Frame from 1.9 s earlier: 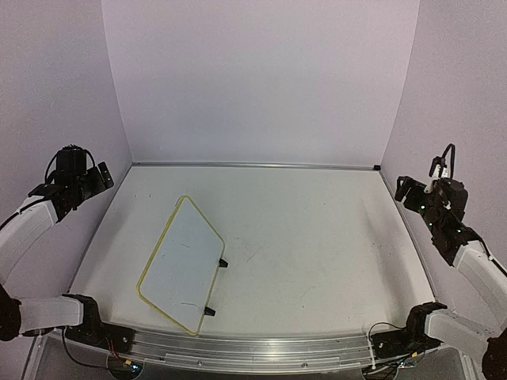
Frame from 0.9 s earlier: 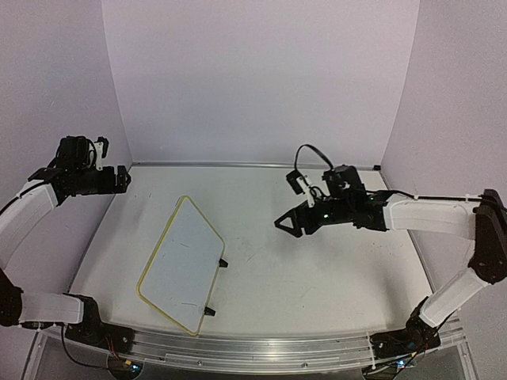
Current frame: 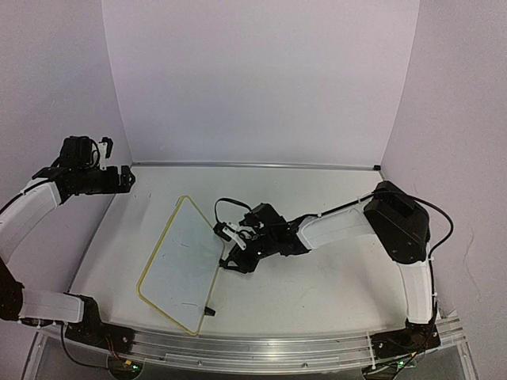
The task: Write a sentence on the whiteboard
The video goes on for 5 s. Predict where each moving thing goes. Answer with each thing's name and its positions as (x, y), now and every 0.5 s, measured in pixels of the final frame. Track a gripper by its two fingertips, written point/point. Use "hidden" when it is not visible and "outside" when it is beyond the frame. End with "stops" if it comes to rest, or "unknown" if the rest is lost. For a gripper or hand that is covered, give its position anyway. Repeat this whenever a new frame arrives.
yellow-framed whiteboard: (183, 266) (183, 265) (177, 250) (204, 234) (236, 220) (264, 208) (271, 208) stops
left gripper: (135, 181)/(131, 178) (137, 183)/(133, 180) (139, 184)/(135, 181) (139, 184)/(135, 181) (140, 184)/(136, 181) (140, 183)/(136, 180) (139, 182)/(135, 179) (144, 185)/(138, 182) (165, 206)/(152, 202) (177, 219)/(161, 216) (173, 222)/(160, 220)
right gripper: (220, 267)/(223, 260) (219, 267)/(222, 261) (216, 267)/(220, 261) (238, 256)/(241, 252) (261, 249)/(265, 247) (282, 244)/(287, 243) (291, 244)/(298, 242) (294, 246)/(308, 242) (315, 239)/(320, 230) (331, 231)/(331, 221) (329, 221)/(331, 216)

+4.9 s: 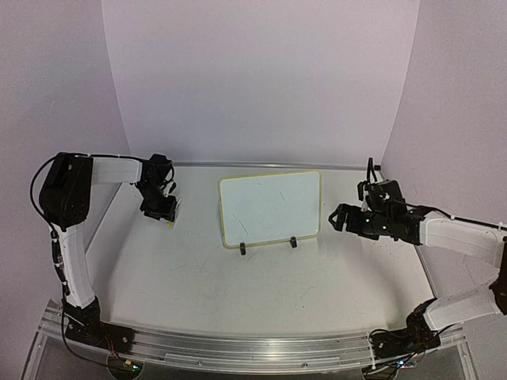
white marker pen: (176, 208) (176, 208) (176, 209) (175, 196) (202, 199) (232, 227) (245, 247) stops
yellow marker cap: (170, 220) (170, 220) (170, 221) (169, 210) (189, 217) (213, 245) (224, 263) stops
left gripper: (173, 222)/(159, 219) (171, 225)/(162, 223) (169, 225)/(165, 224) (168, 217)/(165, 215) (187, 225)/(185, 222) (208, 252)/(208, 249) (217, 270)/(218, 266) (217, 271)/(219, 266) (217, 274)/(219, 268) (222, 274)/(223, 266) (225, 269)/(227, 263)
right gripper: (330, 222)/(331, 216) (328, 219)/(330, 215) (331, 218)/(333, 213) (328, 211)/(331, 207) (300, 205)/(302, 201) (265, 219)/(265, 214) (241, 242)/(241, 236) (234, 253)/(233, 248) (233, 254)/(232, 250) (232, 253)/(230, 249) (235, 251)/(234, 247)

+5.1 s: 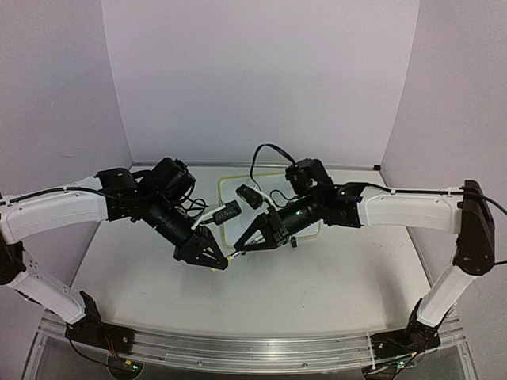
white marker pen: (247, 245) (280, 219) (298, 205) (312, 201) (313, 203) (316, 203) (319, 202) (321, 202) (296, 207) (272, 196) (257, 190)
yellow marker cap: (222, 264) (212, 272) hidden hidden hidden hidden hidden (202, 265) stops
left gripper: (226, 268)/(227, 262) (217, 276)/(219, 271) (193, 253)/(194, 249) (189, 254)/(189, 250) (192, 258)/(192, 254) (193, 243)/(190, 239) (194, 228)/(188, 223) (196, 211)/(187, 206) (200, 181)/(196, 176) (208, 180)/(207, 175) (217, 188)/(218, 183)
right gripper: (236, 250)/(234, 246) (279, 217)/(277, 212) (296, 204)/(295, 200) (310, 200)/(309, 196) (311, 203)/(310, 198) (313, 202)/(313, 197) (316, 202)/(316, 197) (318, 201)/(318, 197) (292, 206)/(292, 202) (268, 195)/(268, 190) (253, 190)/(253, 185)

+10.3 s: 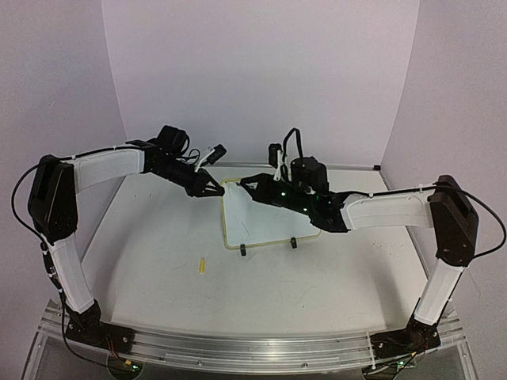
white marker pen: (244, 185) (245, 186) (249, 188) (250, 192) (250, 195) (252, 198) (249, 200) (247, 200) (246, 197) (250, 192) (254, 193)
right gripper: (240, 184)/(241, 180) (242, 185)/(243, 181) (245, 188)/(246, 184) (246, 192)/(247, 188) (246, 196)/(247, 192) (248, 198)/(248, 194) (245, 200)/(246, 196) (243, 200)/(244, 195) (242, 197)/(243, 193) (246, 192)/(247, 188) (250, 193)/(251, 189)

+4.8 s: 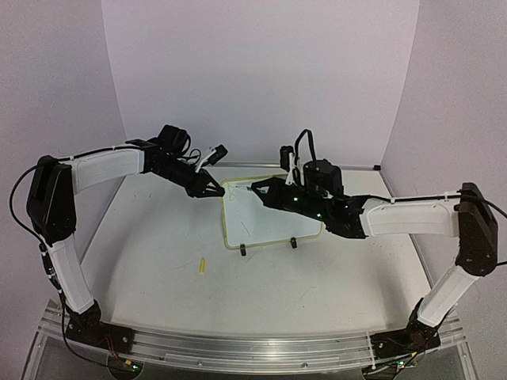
white marker pen: (254, 188) (253, 199) (255, 196) (253, 194) (255, 195) (257, 197) (257, 198) (256, 200) (256, 198) (260, 196) (263, 193)
right gripper: (250, 188)/(251, 184) (250, 199)/(250, 195) (251, 196)/(252, 191) (249, 194)/(250, 189) (251, 195)/(252, 191) (253, 197)/(253, 193) (253, 198)/(253, 194) (252, 200)/(253, 195) (252, 198)/(253, 194) (256, 196)/(257, 191) (259, 193)/(260, 189)

